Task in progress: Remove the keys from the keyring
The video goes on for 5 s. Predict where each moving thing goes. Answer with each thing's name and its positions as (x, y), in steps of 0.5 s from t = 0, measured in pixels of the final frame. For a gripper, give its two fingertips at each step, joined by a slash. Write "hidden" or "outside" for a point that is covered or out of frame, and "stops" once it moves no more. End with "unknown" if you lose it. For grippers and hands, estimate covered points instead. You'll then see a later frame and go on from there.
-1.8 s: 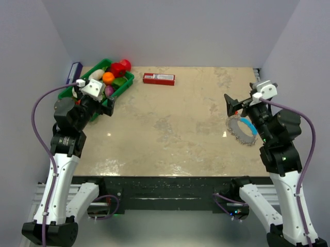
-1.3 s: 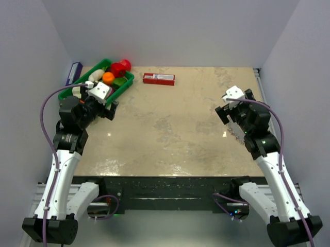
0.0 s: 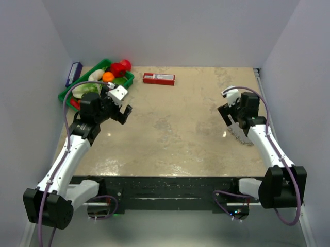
metal keyring plate with blue handle: (242, 130) (242, 130) (242, 130) (242, 130) (242, 130) (242, 130) (242, 130) (242, 130) (242, 130) (241, 129) (234, 129)
robot's left gripper: (116, 98)/(131, 111) (123, 98)/(137, 111) (123, 99)/(137, 113) (123, 99)/(137, 112) (123, 99)/(137, 113) stops
robot's right gripper: (228, 117)/(244, 107) (226, 117)/(241, 107) (225, 119)/(240, 110) (224, 117)/(238, 108) (223, 121)/(237, 113) (224, 121)/(237, 113) (225, 119)/(236, 112) (229, 120)/(238, 116) (227, 119)/(231, 118) (229, 118)/(229, 118) (225, 120)/(225, 120)

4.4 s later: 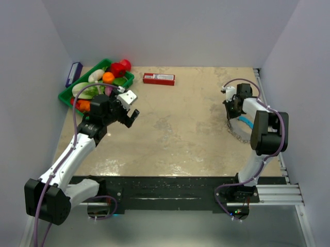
metal keyring plate with blue handle: (242, 129) (235, 129) (221, 129) (198, 131) (200, 136) (206, 137) stops
robot's right gripper: (229, 117)/(229, 117) (227, 120)/(227, 120) (207, 118)/(207, 118) (180, 129)/(180, 129) (180, 137)/(180, 136) (187, 144)/(190, 133) (182, 131)/(186, 120) (190, 129)/(194, 121) (191, 131)/(195, 124) (191, 133)/(195, 126) (191, 134)/(195, 127)

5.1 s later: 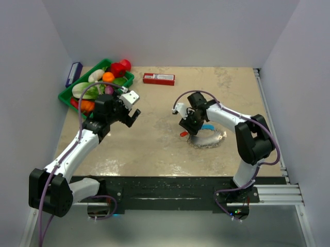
robot's right gripper: (191, 134)/(194, 127) (189, 133)/(192, 127) (191, 133)/(194, 127) (190, 134)/(193, 128) (191, 136)/(194, 129) (192, 135)/(194, 128) (192, 137)/(195, 129) (191, 137)/(194, 129) (190, 134)/(191, 132) (190, 130)/(190, 130) (190, 125)/(191, 123)

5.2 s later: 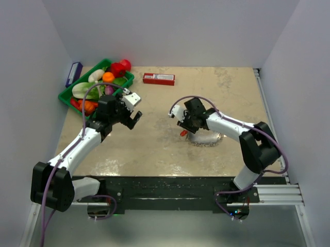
metal keyring plate with blue handle: (205, 134) (205, 135) (206, 136) (207, 136) (207, 136) (207, 136) (204, 132) (198, 129) (182, 125) (179, 123) (177, 126)
key with red tag: (184, 133) (184, 133) (185, 133) (185, 133) (184, 132) (183, 131) (184, 130) (185, 126) (181, 122) (175, 118) (175, 125)
robot's left gripper: (126, 106)/(139, 119) (126, 106)/(139, 118) (126, 106)/(139, 118) (126, 106)/(139, 118) (126, 107)/(139, 119) (126, 107)/(139, 119) (126, 107)/(139, 119) (133, 104)/(144, 118) (147, 100)/(154, 118) (163, 94)/(168, 115) (167, 97)/(171, 114)
robot's right gripper: (190, 129)/(191, 125) (186, 126)/(190, 120) (189, 128)/(193, 122) (188, 127)/(192, 122) (190, 130)/(192, 126) (190, 132)/(191, 130) (190, 130)/(190, 130) (187, 122)/(187, 122) (184, 116)/(184, 116) (179, 112)/(179, 112) (179, 115)/(179, 115)

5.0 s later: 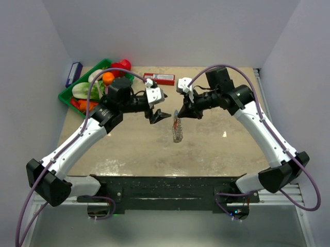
metal keyring plate with blue handle: (177, 126) (178, 125) (180, 132) (177, 133) (176, 133) (177, 133) (176, 130) (176, 129) (170, 111) (166, 108) (166, 109)
key with red tag: (175, 125) (174, 125) (177, 131) (179, 133) (177, 133) (177, 132) (179, 132) (176, 130) hidden (172, 110) (171, 109)
robot's left gripper: (167, 97)/(171, 115) (168, 100)/(171, 119) (172, 107)/(171, 127) (174, 111)/(173, 122) (176, 113)/(175, 119) (177, 117)/(177, 121) (177, 115)/(175, 127) (176, 122)/(176, 123) (171, 107)/(171, 107) (165, 100)/(165, 101) (165, 99)/(166, 99)
robot's right gripper: (179, 115)/(179, 115) (181, 118)/(181, 118) (181, 125)/(181, 125) (179, 126)/(179, 126) (177, 127)/(177, 127) (177, 120)/(177, 120) (178, 122)/(178, 122) (178, 122)/(178, 122) (185, 129)/(182, 115) (182, 119)/(182, 112) (178, 113)/(179, 104)

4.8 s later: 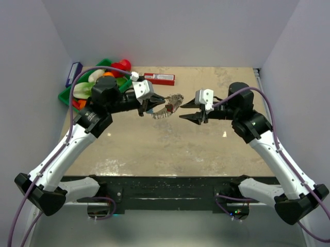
metal keyring plate with blue handle: (165, 107) (168, 114) (167, 116) stops
robot's left gripper: (165, 99)/(165, 100) (169, 105)/(169, 105) (167, 108)/(167, 108) stops
robot's right gripper: (179, 115)/(180, 107) (176, 115)/(177, 107) (177, 118)/(179, 112) (176, 118)/(178, 111) (169, 118)/(171, 111) (169, 115)/(171, 109) (169, 114)/(172, 108) (169, 110)/(172, 104) (170, 103)/(174, 96) (169, 101)/(172, 96) (174, 106)/(176, 101)

